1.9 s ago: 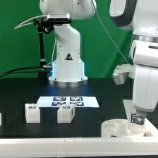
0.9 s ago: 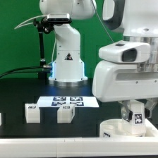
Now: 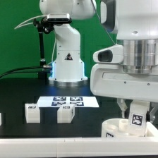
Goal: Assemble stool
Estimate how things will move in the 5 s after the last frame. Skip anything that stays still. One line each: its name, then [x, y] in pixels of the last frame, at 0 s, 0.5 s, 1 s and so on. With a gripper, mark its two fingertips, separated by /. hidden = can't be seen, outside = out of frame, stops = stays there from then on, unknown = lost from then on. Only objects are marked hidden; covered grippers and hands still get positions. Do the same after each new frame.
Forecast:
white tagged stool leg: [139, 119] [142, 119] stops
gripper: [130, 118]/[146, 120] [135, 116]/[142, 120] [137, 116]/[139, 121] [143, 115]/[138, 119] [143, 115]/[138, 119] [146, 108]/[146, 114] [141, 101]/outside [133, 101]/outside [130, 104]/outside [136, 107]/outside [140, 110]/[153, 107]

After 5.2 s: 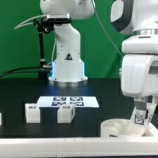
white tagged stool leg: [141, 119] [137, 118] [133, 118] [123, 118] [115, 118] [111, 118] stops
gripper: [143, 117]/[154, 113] [144, 116]/[152, 114] [130, 114]/[146, 114] [118, 114]/[135, 115] [104, 113]/[116, 117] [99, 112]/[107, 117] [90, 95]/[108, 101] [83, 92]/[102, 98] [55, 95]/[76, 96] [47, 96]/[74, 97] [44, 102]/[73, 103]

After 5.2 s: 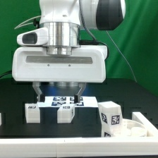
white tagged stool leg: [66, 113] [66, 113] [66, 113] [66, 113] [66, 113] [66, 113] [66, 113] [66, 113] [65, 113] [68, 92] [69, 93]
gripper: [44, 102]/[73, 102] [47, 101]/[74, 101] [45, 100]/[71, 101] [50, 105]/[74, 108] [53, 105]/[77, 108] [50, 102]/[74, 105] [52, 108]/[74, 111] [56, 111]/[74, 113] [59, 111]/[71, 113] [62, 94]/[74, 96] [64, 91]/[76, 93]

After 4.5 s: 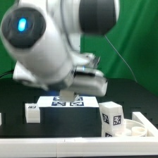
white tagged stool leg: [68, 92] [69, 93] [93, 75] [119, 73] [142, 77] [150, 84] [142, 89] [137, 93] [135, 98] [134, 102] [133, 106]
gripper: [62, 94]/[74, 96] [64, 91]/[76, 93] [93, 67]/[107, 69] [100, 70]/[115, 70] [140, 70]/[156, 68] [148, 79]/outside [134, 83]/[149, 81] [132, 91]/[147, 89] [128, 88]/[143, 86] [118, 85]/[133, 82] [125, 101]/[140, 98]

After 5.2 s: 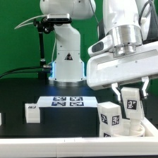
white tagged stool leg: [133, 107] [133, 112] [133, 114] stops
gripper: [126, 102]/[141, 99] [127, 106]/[142, 104] [127, 109]/[141, 107] [121, 110]/[146, 106] [119, 110]/[148, 106] [114, 92]/[144, 87] [110, 92]/[140, 89] [120, 94]/[149, 91] [123, 94]/[145, 90] [131, 99]/[138, 93] [135, 111]/[141, 103]

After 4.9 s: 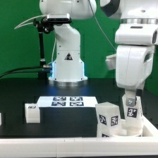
round white stool seat: [120, 132] [118, 131] [119, 131] [121, 131] [123, 131] [124, 131] stops
white tagged stool leg: [109, 119] [105, 118] [104, 117] [107, 117] [110, 117] [112, 119] stops
white tagged stool leg: [133, 114] [131, 114] [132, 114] [135, 114] [138, 114] [141, 115] [144, 116] stops
gripper: [133, 107]/[139, 100] [135, 110]/[140, 106] [132, 110]/[142, 107] [128, 109]/[144, 109] [130, 109]/[146, 110] [133, 109]/[145, 112] [134, 108]/[143, 113] [129, 100]/[157, 103] [131, 98]/outside [137, 103]/outside [140, 107]/[149, 100]

